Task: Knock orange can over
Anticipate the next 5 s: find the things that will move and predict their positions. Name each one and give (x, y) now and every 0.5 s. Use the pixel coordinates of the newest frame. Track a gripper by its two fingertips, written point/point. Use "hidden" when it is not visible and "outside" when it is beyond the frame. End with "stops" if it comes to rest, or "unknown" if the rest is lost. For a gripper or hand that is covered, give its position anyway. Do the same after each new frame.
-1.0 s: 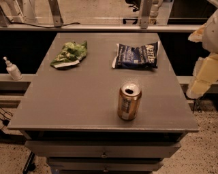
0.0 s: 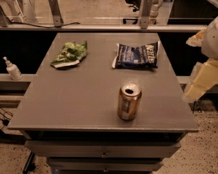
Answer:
orange can: (129, 101) (129, 101) (129, 101) (129, 101) (129, 101) (129, 100) (126, 97) (123, 90) (120, 79) (117, 75) (117, 74)
robot gripper: (184, 100)/(187, 42) (178, 104)/(187, 52) (166, 107)/(180, 61) (147, 109)/(164, 65) (128, 112)/(148, 69) (114, 114)/(136, 73) (108, 116)/(131, 75) (106, 103)/(130, 67) (102, 84)/(128, 54) (98, 71)/(126, 45) (96, 64)/(126, 40)

